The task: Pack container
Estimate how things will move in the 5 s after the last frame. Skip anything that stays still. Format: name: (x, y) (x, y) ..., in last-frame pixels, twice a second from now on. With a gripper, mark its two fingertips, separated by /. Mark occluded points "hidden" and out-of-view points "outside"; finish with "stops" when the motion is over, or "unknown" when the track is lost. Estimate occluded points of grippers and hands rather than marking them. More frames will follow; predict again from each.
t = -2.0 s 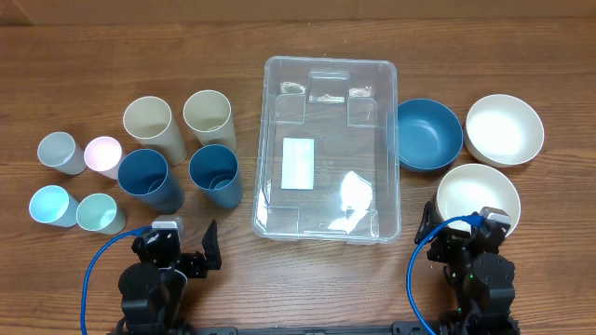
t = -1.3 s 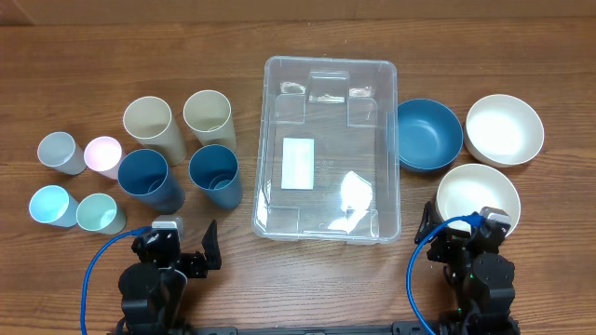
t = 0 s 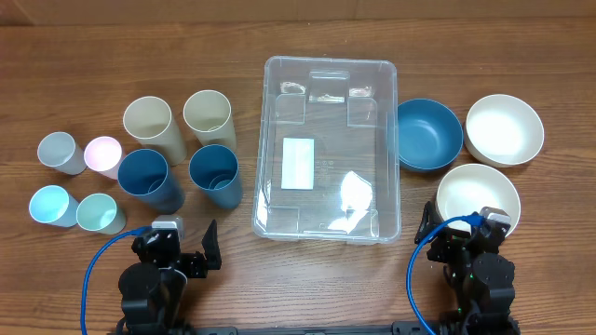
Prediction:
cream bowl: (478, 202) (478, 202) (478, 202) (478, 202) (478, 202) (478, 202) (477, 201) (476, 194) (473, 163) (351, 109) (325, 107)
robot's left gripper: (166, 223)/(213, 222) (166, 223)/(213, 222) (163, 223)/(210, 221) (143, 204)/(195, 200) (102, 132)/(166, 126) (82, 132)/(148, 122) stops
robot's right gripper: (427, 206)/(472, 216) (427, 206)/(472, 216) (428, 204)/(472, 214) (423, 183)/(463, 186) (468, 128)/(517, 148) (504, 176)/(531, 216) (491, 208)/(508, 242) (492, 236)/(492, 236) (495, 198)/(495, 198) (381, 115)/(381, 115) (357, 107)/(359, 107)

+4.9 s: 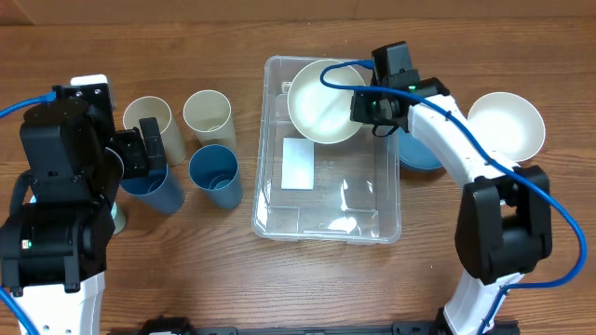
cream bowl: (328, 101) (316, 128) (315, 132) (315, 132) (315, 132) (315, 132) (315, 132) (315, 132) (315, 134) (314, 137) (314, 139)
cream bowl: (506, 128) (506, 128) (506, 128) (505, 128) (509, 125) (499, 111) (374, 114) (316, 127) (315, 132) (314, 134) (314, 138)
robot's right gripper: (359, 109)/(360, 109) (350, 110)/(357, 111) (417, 54)/(442, 62) (552, 124)/(563, 145) (526, 149)/(527, 151) (539, 113)/(539, 113) (374, 106)/(374, 106) (349, 129)/(359, 130) (345, 146)/(354, 146) (320, 165)/(329, 164) (322, 163)/(328, 162)

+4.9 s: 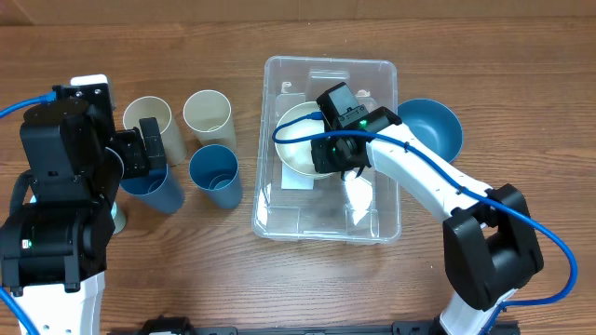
cream bowl: (314, 140) (314, 139) (314, 134) (312, 124) (310, 118) stops
cream bowl: (314, 138) (314, 137) (314, 133) (312, 122) (310, 116) stops
blue bowl: (427, 135) (427, 135) (427, 135) (427, 135) (427, 135) (427, 135) (433, 130) (396, 105) (321, 90) (310, 113) (310, 113)
robot's right gripper: (321, 164)/(327, 163) (303, 179)/(310, 176) (303, 189)/(313, 186) (330, 157)/(343, 155) (346, 115)/(368, 113) (472, 122)/(491, 138) (456, 155)/(458, 157) (472, 93)/(472, 93) (346, 106)/(347, 106) (331, 104)/(351, 106) (361, 96)/(361, 96)

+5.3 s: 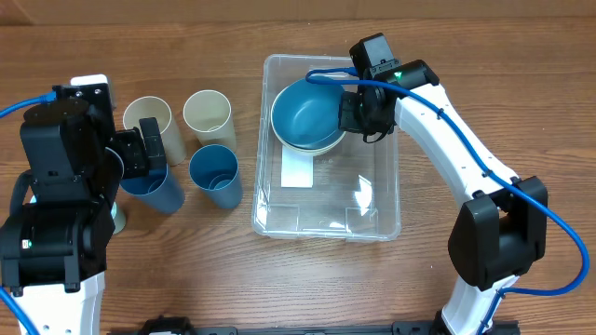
small light blue cup: hidden hidden hidden hidden hidden (54, 207) (54, 207) (54, 207) (56, 210) (63, 197) (109, 102)
robot's left gripper: (83, 133)/(149, 124) (83, 133)/(149, 123) (83, 133)/(149, 123) (83, 133)/(149, 123) (82, 130)/(148, 120) (16, 176)/(76, 137) (1, 222)/(31, 174) (14, 238)/(41, 200) (41, 231)/(48, 222) (47, 242)/(47, 242) (137, 96)/(137, 96)
robot's right gripper: (352, 125)/(352, 125) (339, 106)/(339, 106) (341, 127)/(341, 127) (350, 111)/(355, 111) (552, 70)/(584, 111) (579, 75)/outside stops

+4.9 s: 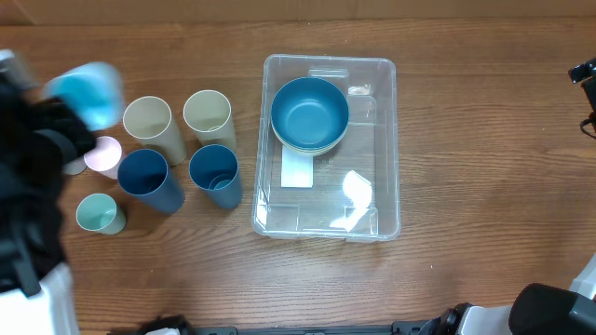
small light blue cup: (84, 97) (208, 125) (332, 153) (363, 154) stops
small grey cup: (61, 154) (61, 154) (61, 154) (61, 154) (61, 154) (62, 154) (62, 154) (82, 123) (264, 80) (368, 132) (366, 150)
robot's left gripper: (70, 108)/(70, 108) (326, 114)/(326, 114) (346, 148)/(346, 148) (340, 141)/(363, 158) (74, 113)/(131, 90) (26, 197)/(51, 161) (49, 177)/(64, 160) (8, 129)/(8, 129) (286, 68)/(286, 68) (362, 122)/(362, 122) (339, 128)/(358, 143)

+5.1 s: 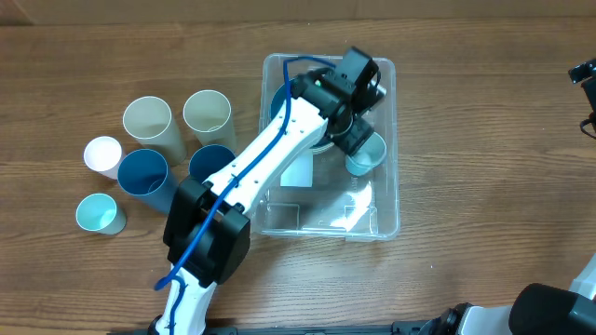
small pink cup: (106, 157) (106, 157) (106, 157) (102, 155) (196, 128) (332, 103) (368, 145) stops
robot's left gripper: (336, 122)/(359, 140) (99, 105)/(154, 89) (63, 180)/(93, 152) (97, 172)/(98, 172) (42, 69)/(42, 69) (341, 99)/(341, 99) (358, 127)/(358, 128) (256, 67)/(304, 87) (29, 158)/(65, 128) (74, 236)/(99, 202) (92, 242)/(98, 232)

